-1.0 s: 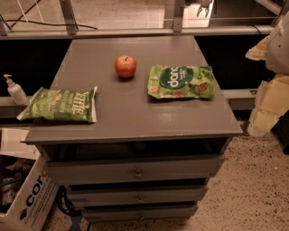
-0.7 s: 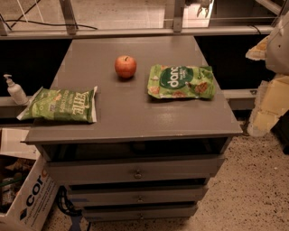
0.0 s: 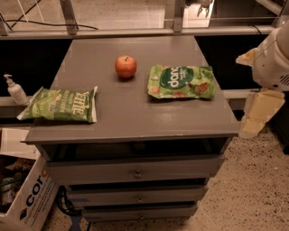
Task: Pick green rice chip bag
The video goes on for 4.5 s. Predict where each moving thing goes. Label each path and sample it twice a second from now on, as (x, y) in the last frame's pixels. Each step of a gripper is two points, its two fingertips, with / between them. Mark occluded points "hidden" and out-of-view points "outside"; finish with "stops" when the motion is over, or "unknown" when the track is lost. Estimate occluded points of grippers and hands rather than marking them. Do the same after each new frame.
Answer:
green rice chip bag: (181, 82) (181, 82) (181, 82) (181, 82) (181, 82) (180, 80) (179, 77) (177, 76) (173, 74) (170, 72)
robot gripper: (244, 136)/(237, 60) (229, 124)/(223, 59) (211, 108)/(208, 52) (202, 105)/(201, 53) (192, 102)/(194, 53) (188, 92)/(190, 61) (188, 85)/(188, 67) (186, 82)/(187, 68) (182, 79)/(183, 67) (179, 76)/(180, 63)

